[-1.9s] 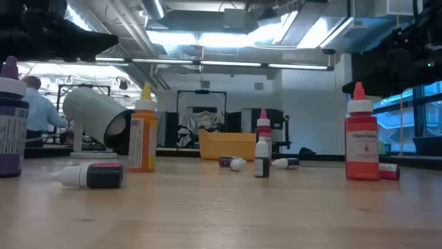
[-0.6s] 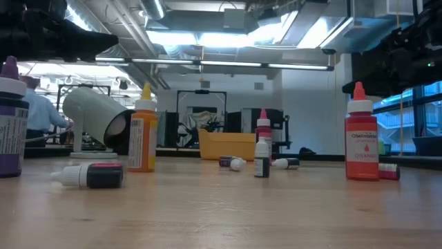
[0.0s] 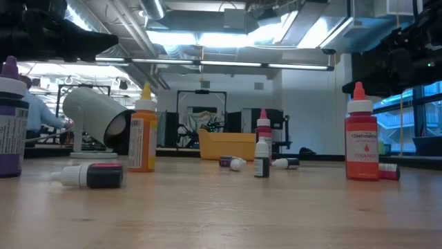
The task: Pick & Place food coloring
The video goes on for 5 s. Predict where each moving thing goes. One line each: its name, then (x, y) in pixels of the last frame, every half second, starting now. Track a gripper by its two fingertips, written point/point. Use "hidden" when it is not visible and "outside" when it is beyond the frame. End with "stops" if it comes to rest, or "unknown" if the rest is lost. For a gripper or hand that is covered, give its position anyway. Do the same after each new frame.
large pink food coloring bottle: (263, 138) (263, 138) (263, 138) (263, 138) (263, 138) (263, 138) (263, 138) (263, 138) (250, 89) (255, 99) (256, 128)
robot's right gripper: (342, 91)/(342, 92) (342, 89)/(342, 91) (340, 83)/(341, 86) (339, 50)/(341, 70) (316, 11)/(318, 33) (265, 67)/(268, 77) (260, 117)/(264, 122) (259, 128)/(261, 130) (249, 79)/(251, 82) (254, 85)/(258, 88) (250, 123)/(254, 124)

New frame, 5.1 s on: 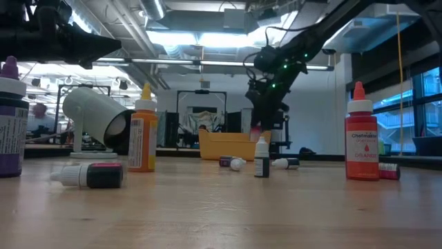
small dark blue dropper bottle: (286, 164) (286, 164) (286, 164) (286, 164) (286, 164) (286, 164) (286, 162) (278, 145) (241, 93) (220, 101) hidden
robot's right gripper: (251, 127)/(256, 127) (249, 129)/(255, 129) (238, 94)/(242, 97) (271, 85)/(264, 90) (291, 143)/(282, 142) (294, 159)/(285, 157) (297, 172)/(288, 169) (277, 143)/(274, 142) (227, 74)/(229, 74) (219, 107)/(221, 107) (221, 147)/(223, 147)

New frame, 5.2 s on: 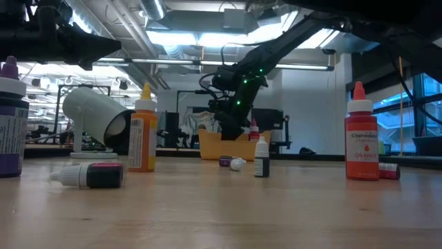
robot's left gripper: (122, 46)/(122, 46) (122, 44)/(122, 43) (116, 17)/(116, 16) outside outside (110, 1)/outside (117, 19)/(112, 6) (146, 31)/(141, 16) (212, 61)/(210, 52) (233, 108)/(233, 105) (230, 149)/(229, 150)
robot's right gripper: (221, 149)/(223, 148) (220, 149)/(224, 148) (207, 86)/(211, 88) (234, 56)/(238, 61) (244, 56)/(248, 63) (244, 57)/(249, 63) (244, 57)/(249, 63) (244, 56)/(248, 63) (264, 54)/(268, 58) (278, 41)/(281, 48) (281, 46)/(284, 52)

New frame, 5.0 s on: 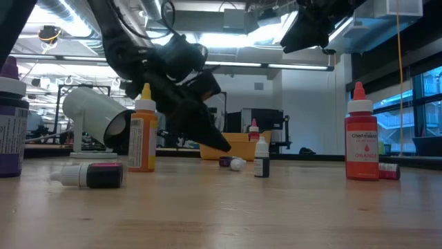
small purple dropper bottle: (231, 162) (231, 162) (231, 162) (231, 162) (232, 135) (232, 101) (226, 97) (222, 137) hidden hidden hidden
robot's left gripper: (230, 149)/(229, 150) (229, 151)/(229, 154) (226, 155)/(225, 158) (226, 162)/(225, 165) (227, 165)/(227, 167) (227, 99)/(229, 100) (223, 100)/(225, 100) (219, 138)/(222, 139) (217, 141)/(221, 142) (217, 141)/(221, 142) (225, 83)/(229, 82)

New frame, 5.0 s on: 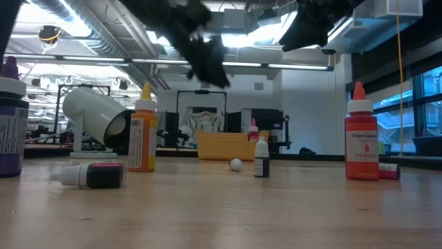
small yellow-green dropper bottle: (236, 165) (236, 165) (236, 165) (236, 165) (236, 165) (236, 165) (236, 165) (223, 164) (215, 163) stops
robot's left gripper: (225, 83)/(229, 82) (203, 52)/(205, 47) (190, 36)/(190, 29) (190, 37)/(190, 28) (187, 45)/(187, 36) stops
robot's right gripper: (279, 44)/(283, 50) (264, 22)/(264, 32) (247, 63)/(241, 75) (250, 125)/(233, 127) (246, 154)/(223, 150) (250, 170)/(223, 163) (247, 171)/(231, 166) (246, 171)/(238, 169) (245, 171)/(239, 170) (248, 168)/(236, 170) (222, 162)/(220, 163)

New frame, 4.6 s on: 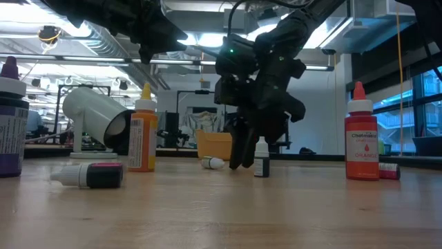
small yellow-green dropper bottle: (213, 163) (214, 163) (213, 163) (215, 158) (221, 128) (225, 109) hidden hidden hidden hidden hidden
robot's left gripper: (186, 47)/(187, 39) (186, 47)/(187, 39) (186, 48)/(187, 40) (185, 51)/(186, 43) (185, 52)/(186, 44) (184, 55)/(186, 48) stops
robot's right gripper: (244, 167)/(233, 169) (217, 160)/(218, 162) (209, 166)/(212, 167) (214, 169)/(214, 168) (211, 105)/(213, 106) (222, 111)/(225, 112) (226, 142)/(229, 142) (225, 144)/(229, 144) (224, 131)/(229, 132) (245, 68)/(245, 74) (323, 82)/(316, 90)

